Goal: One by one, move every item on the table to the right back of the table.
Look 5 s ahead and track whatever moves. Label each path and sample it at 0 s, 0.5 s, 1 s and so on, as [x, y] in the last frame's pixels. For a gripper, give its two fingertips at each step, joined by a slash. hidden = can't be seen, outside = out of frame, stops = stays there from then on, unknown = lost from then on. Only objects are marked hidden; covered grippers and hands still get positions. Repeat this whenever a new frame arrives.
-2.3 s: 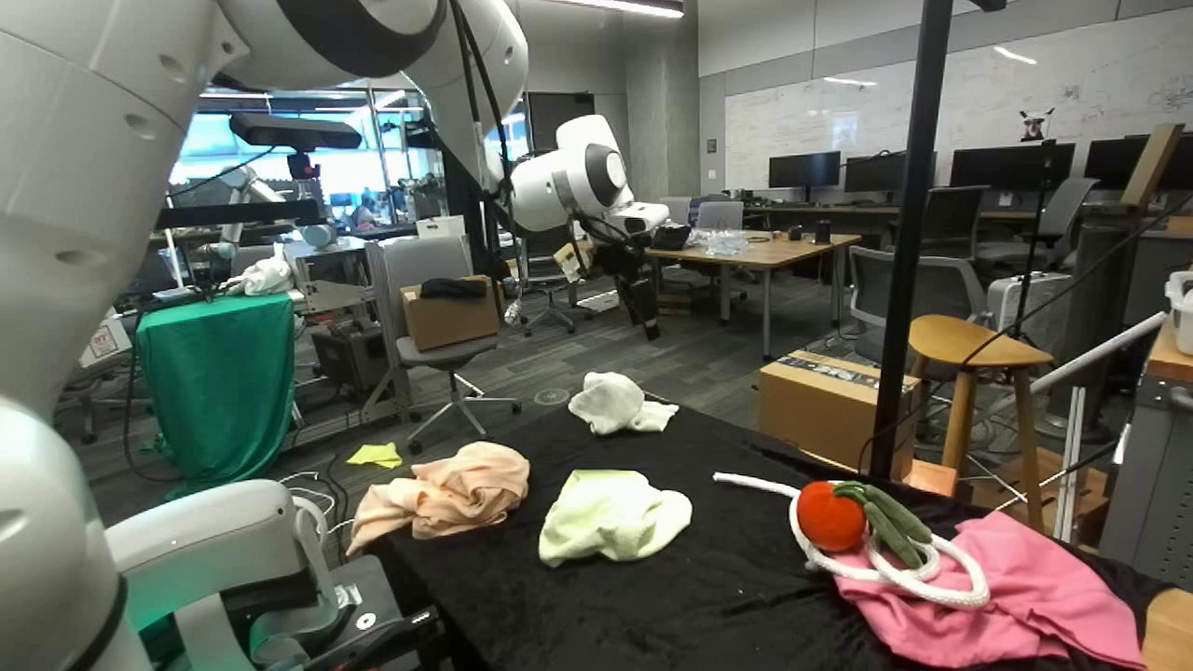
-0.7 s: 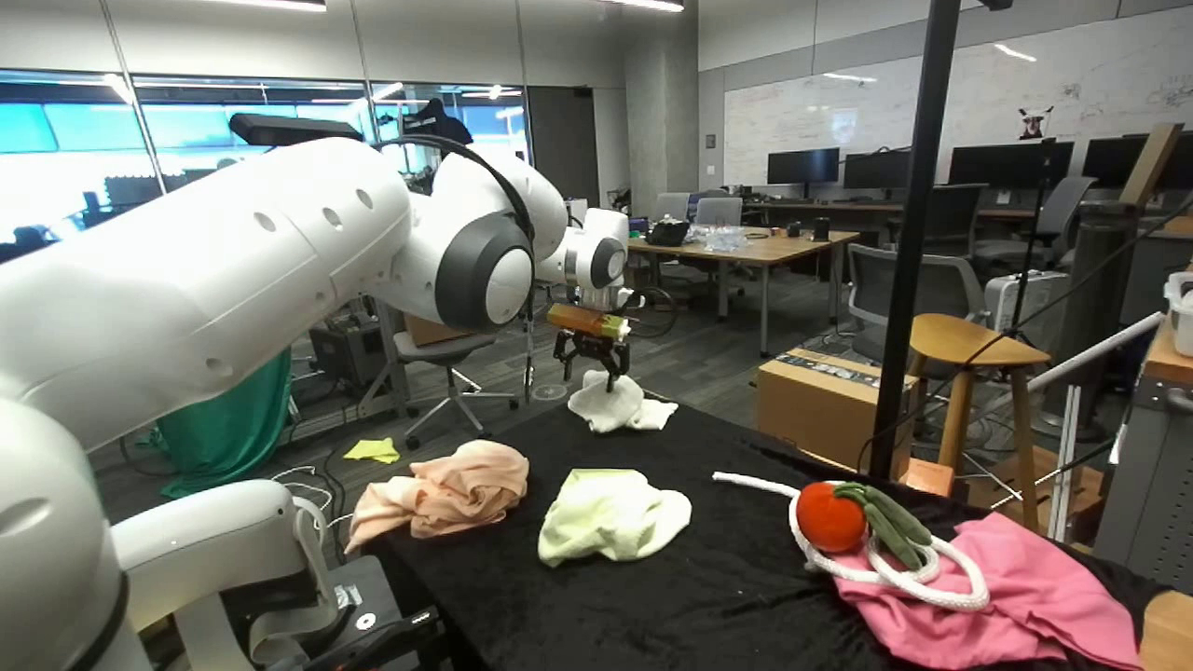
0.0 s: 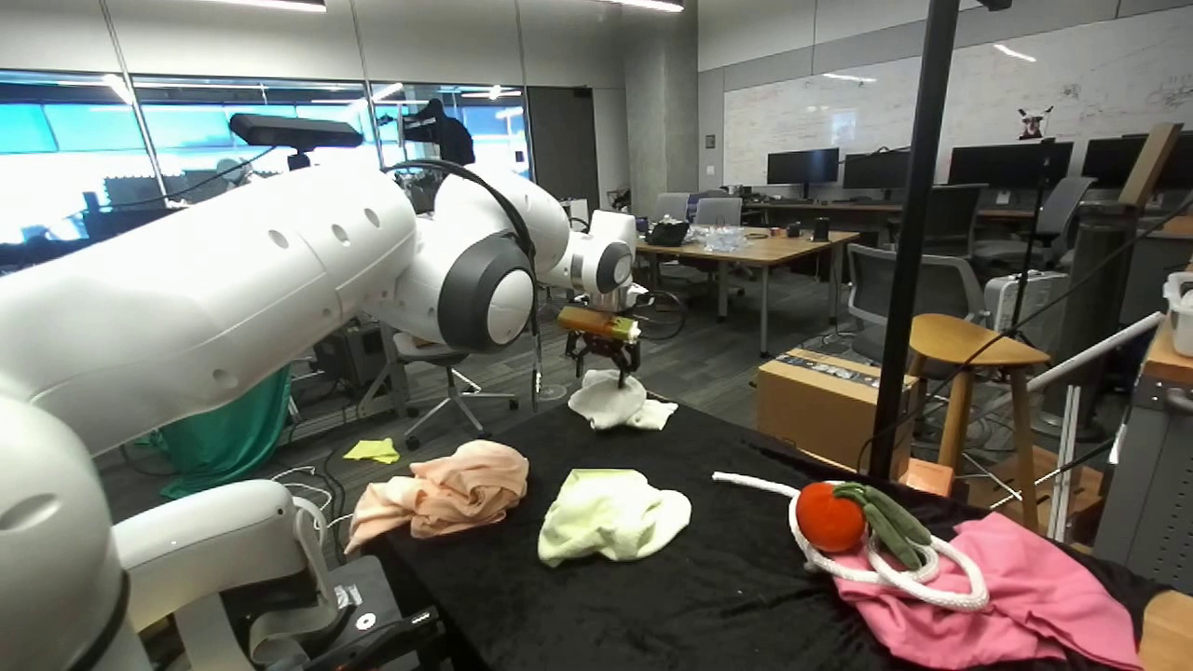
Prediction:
white towel: [617, 403] [618, 403] [619, 403] [619, 403] [623, 390] [644, 373] [674, 373] [698, 385] [718, 420] [755, 446] [800, 464]
gripper: [622, 385]/[583, 375] [628, 382]/[588, 380] [635, 388]/[606, 388] [622, 388]/[615, 388] [621, 368]/[616, 367] [652, 339]/[647, 339] [689, 336]/[684, 335] [712, 345]/[707, 343] [731, 387]/[728, 384] [759, 428]/[758, 424] [805, 434]/[807, 429]

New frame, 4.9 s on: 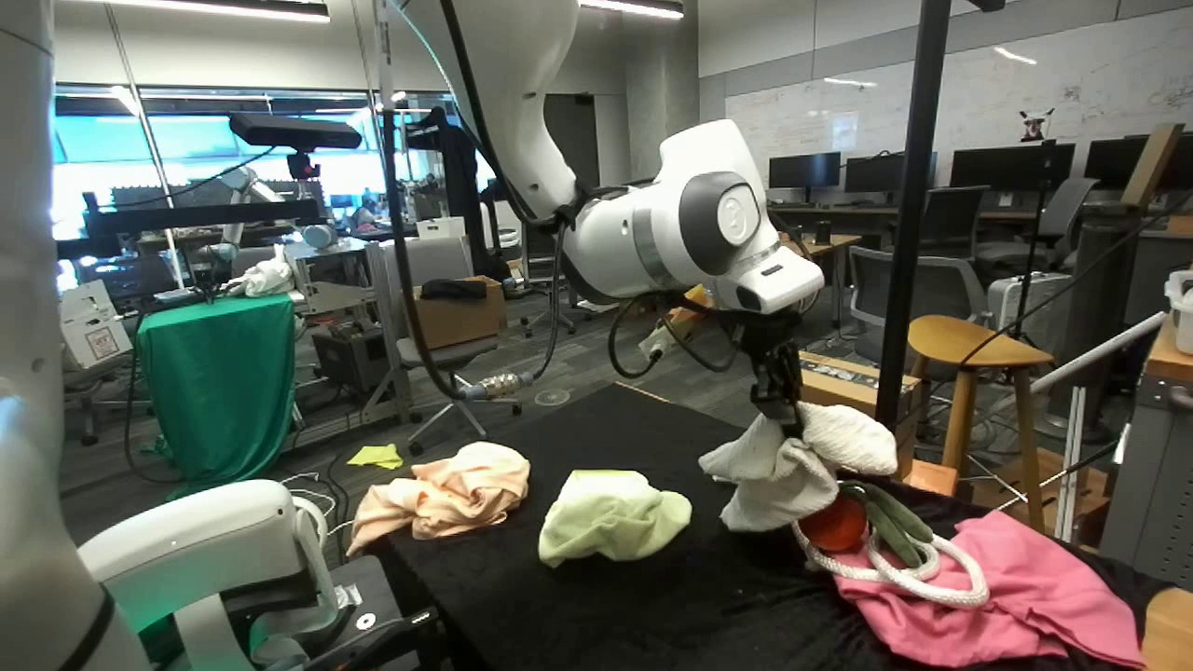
white towel: [792, 464] [850, 461] [846, 514] [841, 546] stops
gripper: [798, 434]/[799, 429] [848, 427]/[851, 421] [825, 432]/[835, 417] [786, 432]/[813, 393] [705, 402]/[719, 367] [648, 407]/[647, 378] [636, 441]/[614, 413] [635, 470]/[604, 441] [638, 518]/[605, 483] [626, 537]/[587, 500] [620, 529]/[578, 493]

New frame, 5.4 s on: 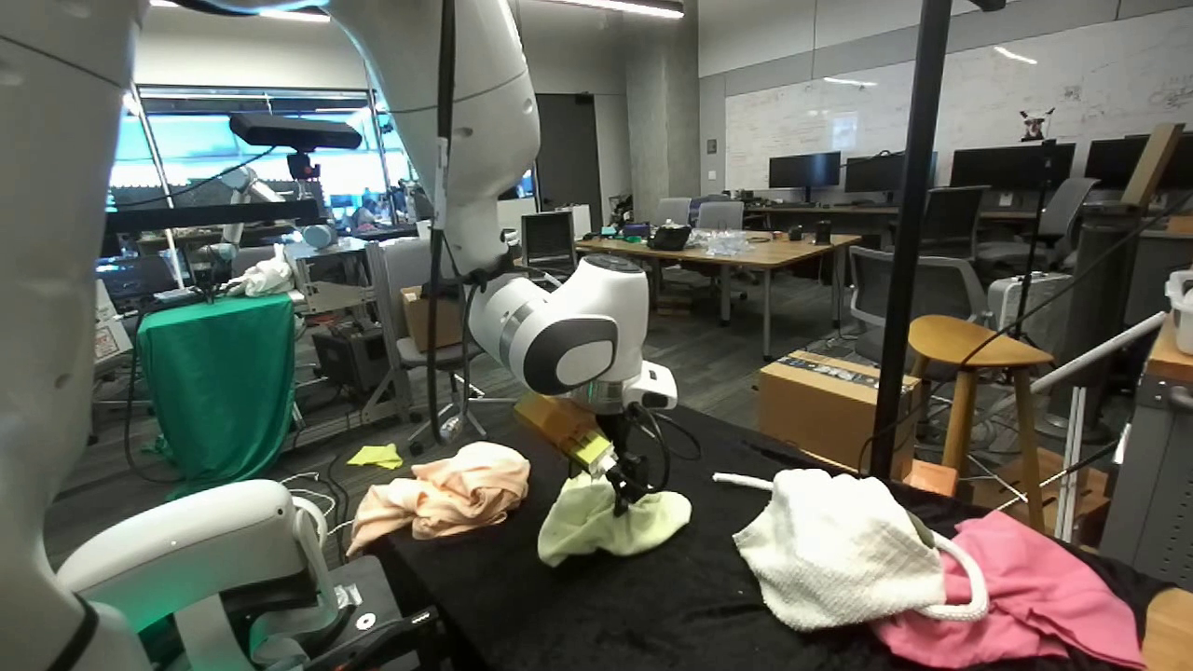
light green cloth: [611, 516] [607, 520] [605, 521] [606, 520] [608, 519] [613, 515] [629, 504] [688, 485] [765, 481] [808, 507] [814, 524]
gripper: [619, 509]/[576, 476] [593, 530]/[551, 495] [583, 541]/[541, 506] [595, 531]/[552, 497] [604, 523]/[565, 492] [604, 512]/[589, 500] [612, 499]/[605, 494] [684, 457]/[677, 452] [771, 456]/[765, 448] [838, 510]/[834, 497] [811, 554]/[803, 503]

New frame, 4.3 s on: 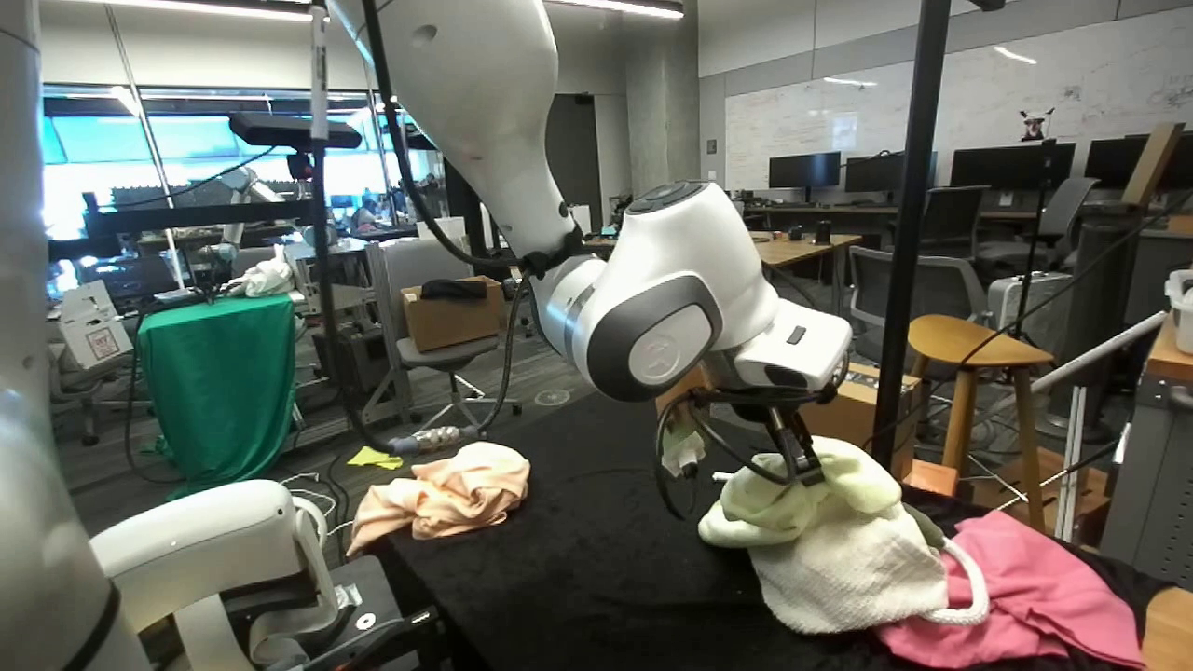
light green cloth: [803, 494] [814, 522] stops
gripper: [811, 476]/[806, 467] [836, 546]/[828, 510] [791, 543]/[783, 481] [733, 486]/[719, 440] [638, 432]/[616, 405] [575, 401]/[545, 383] [549, 423]/[514, 406] [546, 450]/[512, 430] [537, 457]/[494, 439] [524, 477]/[478, 462] [506, 478]/[460, 463]

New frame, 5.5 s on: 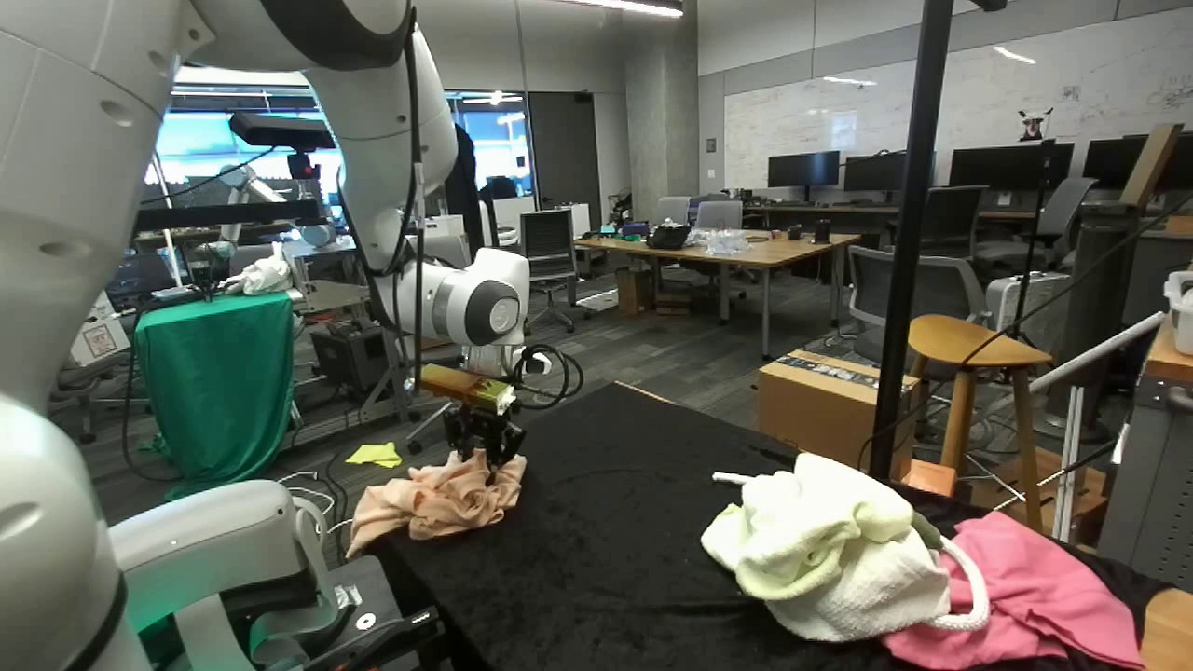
light green cloth: [807, 526] [807, 526] [807, 526] [807, 526] [809, 526] [817, 529] [816, 546] [815, 555] stops
peach cloth: [442, 498] [450, 491] [499, 472] [610, 434] [718, 406] [799, 415] [825, 462] [830, 487] stops
gripper: [489, 481]/[468, 474] [486, 470]/[480, 468] [532, 416]/[526, 413] [614, 354]/[608, 351] [706, 320]/[701, 315] [803, 331]/[799, 326] [855, 340]/[853, 327] [808, 365]/[804, 330] [660, 391]/[652, 356] [569, 381]/[547, 360] [558, 331]/[514, 324]

